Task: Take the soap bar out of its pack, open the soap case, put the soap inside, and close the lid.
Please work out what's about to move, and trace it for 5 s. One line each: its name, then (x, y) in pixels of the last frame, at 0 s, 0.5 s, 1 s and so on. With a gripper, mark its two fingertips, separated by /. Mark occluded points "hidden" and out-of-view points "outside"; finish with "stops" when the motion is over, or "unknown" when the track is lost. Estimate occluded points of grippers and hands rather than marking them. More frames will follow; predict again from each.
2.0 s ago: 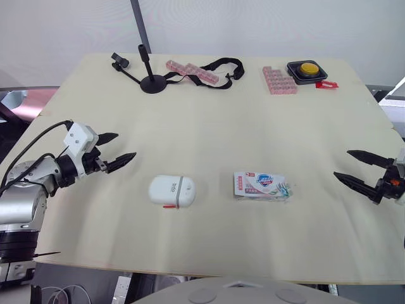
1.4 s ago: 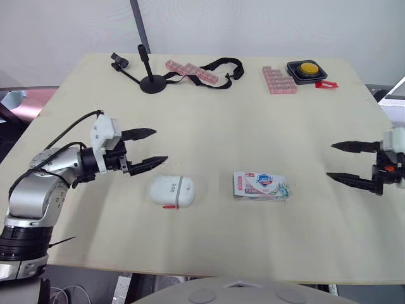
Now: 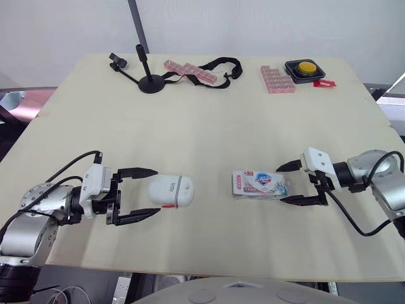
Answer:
printed white soap pack: (261, 186) (260, 185) (259, 188) (261, 183) (264, 173) (271, 164) (275, 157) (313, 130) (350, 129) (359, 134) (358, 141)
pink soap bar: hidden hidden hidden hidden (258, 174) (261, 167) (247, 171) (244, 173) stops
left gripper: (158, 172)/(161, 209) (159, 169)/(163, 205) (159, 169)/(164, 204) (159, 171)/(165, 205) (161, 171)/(166, 205) (162, 169)/(168, 203) (163, 170)/(169, 203) (163, 171)/(169, 204) (165, 170)/(171, 203) (163, 173)/(168, 207) (163, 173)/(167, 207)
right gripper: (276, 170)/(280, 200) (275, 171)/(276, 196) (278, 175)/(276, 190) (282, 171)/(280, 181) (287, 162)/(285, 169) (293, 152)/(292, 158) (296, 144)/(296, 150) (333, 129)/(330, 132) (362, 139)/(358, 144) (368, 147)/(363, 153) (366, 152)/(357, 158)

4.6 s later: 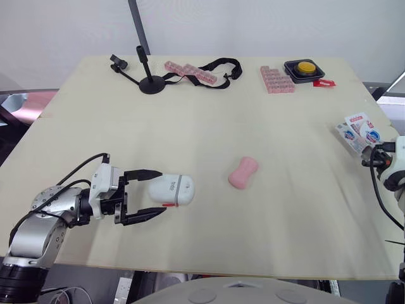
left gripper: (163, 174)/(167, 208) (163, 173)/(167, 206) (159, 173)/(163, 207) (156, 174)/(159, 207) (153, 174)/(156, 208) (147, 172)/(146, 205) (163, 170)/(159, 201) (168, 173)/(162, 204) (171, 174)/(165, 205) stops
right gripper: (368, 148)/(363, 154) (366, 153)/(355, 159) (337, 164)/(332, 182) (309, 176)/(310, 205) (281, 187)/(287, 227) (285, 184)/(289, 222) (283, 182)/(287, 219) (283, 183)/(287, 219) (284, 183)/(287, 219) (284, 184)/(287, 220) (280, 180)/(284, 216)

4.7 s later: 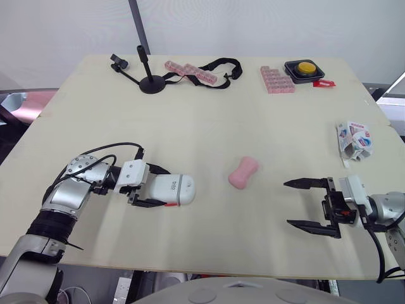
printed white soap pack: (354, 141) (354, 141) (359, 143) (363, 144) (364, 144) (364, 144) (366, 145) (366, 146) (368, 146) hidden (364, 144)
white soap case body: (166, 189) (166, 188) (185, 178) (204, 167) (209, 166) stops
white soap case lid: (187, 190) (188, 188) (208, 178) (228, 168) (234, 166) (235, 166) (238, 168) (242, 169) (274, 166) (325, 149) (318, 152)
left gripper: (171, 174)/(167, 203) (171, 173)/(168, 201) (190, 162)/(188, 192) (208, 150)/(209, 183) (213, 149)/(214, 182) (214, 148)/(214, 182) (216, 149)/(216, 184) (215, 151)/(216, 185) stops
right gripper: (283, 184)/(287, 220) (278, 178)/(282, 213) (255, 174)/(258, 194) (231, 170)/(234, 175) (224, 168)/(229, 171) (226, 166)/(230, 169) (229, 168)/(233, 170) (234, 169)/(237, 172) (266, 165)/(269, 168) (317, 156)/(325, 147) (312, 159)/(320, 149)

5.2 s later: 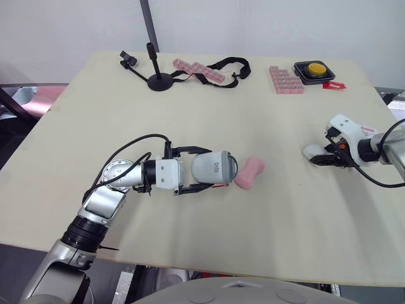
printed white soap pack: (364, 144) hidden (368, 145) (354, 141) stops
white soap case body: (211, 167) (211, 167) (205, 164) (192, 178) (189, 181) (186, 184) (181, 187) (170, 187) stops
grey ribbed soap tray: (217, 168) (216, 168) (211, 165) (198, 179) (204, 185) (210, 192) (214, 198) stops
left gripper: (212, 151)/(214, 184) (212, 151)/(214, 184) (206, 149)/(208, 181) (194, 163)/(193, 194) (193, 167)/(188, 197) (191, 170)/(184, 199) (187, 173)/(178, 202) (175, 173)/(166, 203) (172, 172)/(163, 201) (175, 172)/(166, 200) (174, 173)/(166, 204)
right gripper: (309, 160)/(318, 149) (309, 150)/(325, 136) (297, 203)/(297, 170) (288, 231)/(285, 194) (284, 226)/(282, 190) (280, 221)/(279, 187) (277, 217)/(277, 183) (278, 215)/(278, 182) stops

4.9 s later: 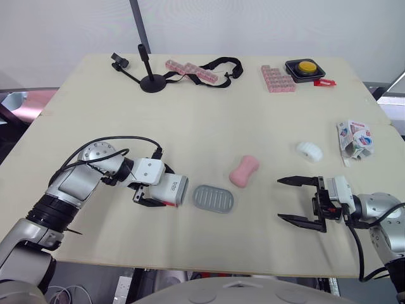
pink soap bar: (244, 171) (244, 171) (244, 171) (244, 171) (243, 171) (242, 171) (242, 170) (244, 170) (231, 176) (216, 185) (211, 189)
left gripper: (175, 174)/(166, 205) (173, 169)/(164, 200) (163, 158)/(161, 193) (170, 171)/(171, 208) (174, 175)/(179, 212) (178, 177)/(186, 212) (180, 177)/(189, 211) (178, 175)/(187, 208) (174, 167)/(182, 198) (173, 167)/(175, 200) (174, 167)/(173, 201)
right gripper: (277, 214)/(277, 181) (277, 210)/(276, 177) (277, 201)/(277, 168) (271, 189)/(263, 156) (263, 185)/(249, 157) (254, 183)/(235, 161) (248, 180)/(229, 163) (247, 179)/(234, 165) (229, 186)/(226, 169) (211, 196)/(215, 177) (206, 199)/(210, 181)

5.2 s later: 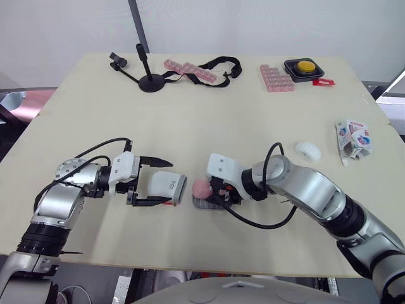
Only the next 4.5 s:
pink soap bar: (211, 190) (212, 193) (214, 196) stops
left gripper: (173, 165)/(172, 199) (174, 164)/(173, 197) (174, 163)/(174, 196) (171, 164)/(170, 197) (167, 167)/(163, 199) (162, 170)/(156, 202) (168, 173)/(162, 205) (172, 174)/(167, 205) stops
right gripper: (206, 199)/(209, 181) (207, 196)/(210, 172) (208, 193)/(211, 163) (227, 197)/(229, 165) (258, 207)/(259, 174) (290, 217)/(289, 184) (287, 217)/(287, 184) (286, 215)/(285, 182) (285, 215)/(283, 181) (285, 217)/(282, 183)

